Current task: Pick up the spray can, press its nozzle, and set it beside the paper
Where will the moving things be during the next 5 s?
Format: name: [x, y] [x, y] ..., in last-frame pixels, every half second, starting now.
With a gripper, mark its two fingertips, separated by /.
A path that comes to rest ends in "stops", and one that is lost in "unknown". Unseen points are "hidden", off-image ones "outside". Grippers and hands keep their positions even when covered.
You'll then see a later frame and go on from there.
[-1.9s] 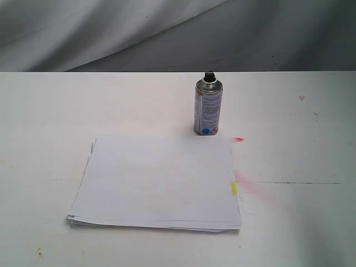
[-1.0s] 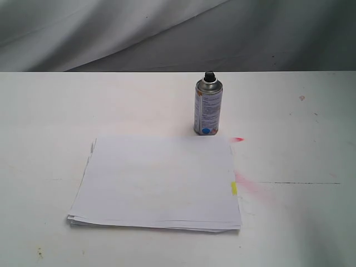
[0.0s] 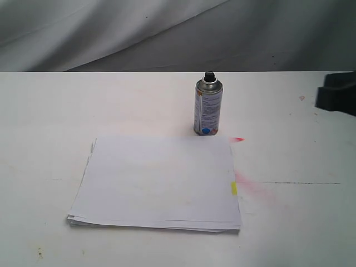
spray can: [208, 106] [208, 106] [208, 106] [208, 106] [208, 106] [208, 106] [208, 105] [209, 105] [207, 91] [201, 69] [192, 94]
robot's right gripper: [327, 84]/[327, 84] [227, 97]/[227, 97] [214, 133]/[214, 133] [217, 127]/[218, 127] [204, 134]/[240, 127] [199, 123]/[234, 118] [191, 119]/[224, 115] [189, 107]/[221, 103] [192, 107]/[216, 103] [186, 80]/[211, 61] [192, 117]/[212, 89]

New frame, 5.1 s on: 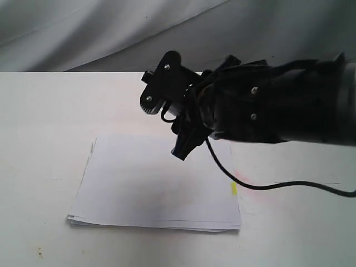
spray can: [190, 99] [191, 106] [191, 106] [191, 106] [191, 106] [191, 106] [191, 106] [190, 108] [187, 115] [186, 122] [186, 122]
robot's left gripper: outside outside outside outside outside outside outside [81, 53]/[81, 53] [106, 97]/[106, 97] [118, 119]/[118, 119] [121, 105]/[121, 105]
robot's right gripper: [186, 121]/[203, 92] [193, 124]/[207, 94] [194, 123]/[207, 93] [194, 123]/[207, 93] [194, 123]/[207, 93] [194, 123]/[207, 93] [194, 123]/[207, 93] [194, 123]/[207, 93] [195, 135]/[204, 105] [195, 137]/[203, 107] [193, 137]/[202, 107]

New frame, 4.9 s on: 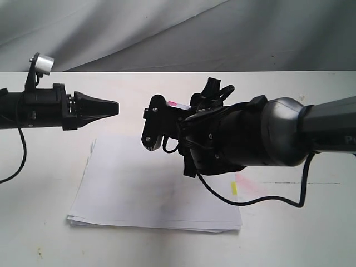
spray can: [186, 122] [186, 122] [187, 121] [187, 122] [191, 123] [194, 125] [196, 125] [193, 125] [184, 126] [209, 84] [263, 66]
robot's left gripper: [119, 107]/[119, 107] [145, 115]/[145, 115] [145, 112]/[145, 112] [147, 113]/[147, 113] [154, 115]/[154, 115] [159, 116]/[159, 116] [161, 117]/[161, 117] [163, 116]/[163, 116] [131, 105]/[131, 105] [128, 98]/[128, 98] [122, 95]/[122, 95]
robot's right gripper: [194, 137]/[202, 107] [193, 137]/[201, 107] [193, 137]/[201, 107] [194, 137]/[202, 107] [197, 139]/[205, 110] [200, 141]/[208, 111] [201, 141]/[209, 111] [202, 141]/[210, 111] [188, 142]/[195, 112] [187, 116]/[206, 87] [269, 12]/[311, 1]

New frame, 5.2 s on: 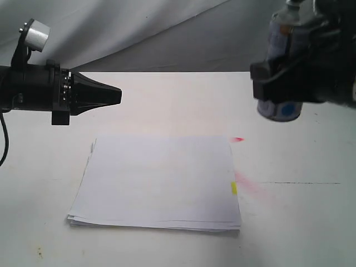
spray can: [286, 63] [271, 75] [256, 86] [241, 98] [241, 103] [240, 103] stops
robot's left gripper: [122, 96]/[122, 96] [122, 96]/[122, 96] [122, 95]/[122, 95] [121, 96]/[121, 96] [121, 98]/[121, 98] [121, 98]/[121, 98] [119, 88]/[119, 88] outside [69, 114]/[69, 114] [55, 124]/[55, 124] [74, 134]/[74, 134]
robot's right gripper: [257, 69]/[293, 59] [245, 77]/[273, 72] [226, 78]/[250, 73] [222, 98]/[245, 92] [223, 104]/[246, 98] [221, 105]/[243, 99] [220, 74]/[257, 63] outside outside outside outside

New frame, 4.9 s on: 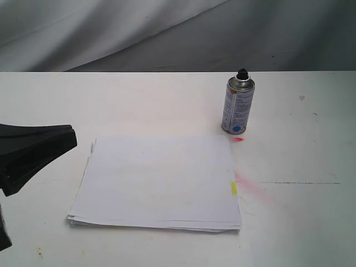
robot's left gripper: [73, 133]/[73, 133] [76, 136]/[76, 136] outside outside outside outside outside stops

